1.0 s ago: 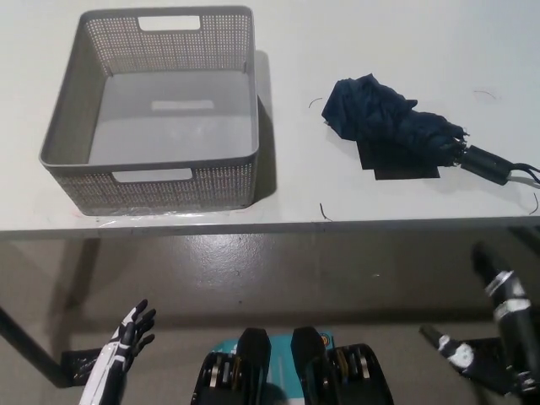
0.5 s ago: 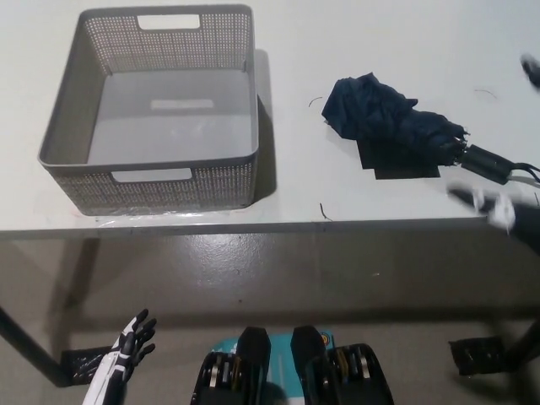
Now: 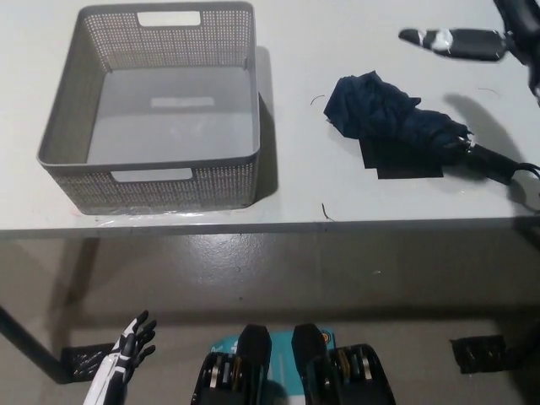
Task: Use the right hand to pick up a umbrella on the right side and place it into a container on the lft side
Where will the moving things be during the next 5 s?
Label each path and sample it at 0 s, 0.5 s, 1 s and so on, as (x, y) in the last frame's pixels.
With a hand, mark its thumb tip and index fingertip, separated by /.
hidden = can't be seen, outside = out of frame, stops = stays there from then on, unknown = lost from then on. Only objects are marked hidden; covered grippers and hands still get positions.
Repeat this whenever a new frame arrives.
navy folded umbrella: (410, 129) (410, 129) (412, 131) (417, 134) (423, 134) (415, 104) (332, 48) (158, 16) (115, 53) (178, 104) (213, 119)
left robot hand: (132, 335)/(147, 312) (133, 336)/(148, 312) (135, 336)/(150, 310) (137, 336)/(153, 310) (139, 337)/(155, 310) (139, 337)/(155, 309) (141, 340)/(157, 312) (149, 345)/(165, 318) (159, 345)/(175, 318) (169, 340)/(186, 312) (177, 333)/(194, 303)
right robot hand: (400, 35)/(460, 0) (381, 51)/(416, 19) (379, 109)/(403, 61) (389, 144)/(409, 99) (404, 152)/(420, 110) (399, 118)/(417, 77) (303, 61)/(324, 26) (102, 21)/(121, 5) (90, 70)/(95, 29) (151, 111)/(154, 40) (175, 119)/(180, 41)

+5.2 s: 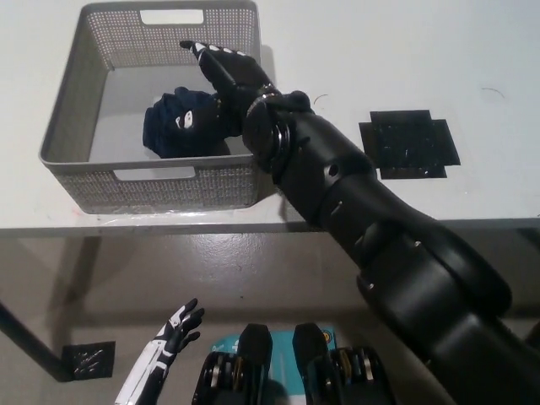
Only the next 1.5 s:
left robot hand: (179, 329)/(196, 300) (178, 330)/(195, 300) (177, 335)/(194, 306) (169, 343)/(186, 317)
right robot hand: (176, 121)/(181, 44) (202, 24)/(228, 0) (400, 21)/(468, 0) (407, 229)/(465, 182)

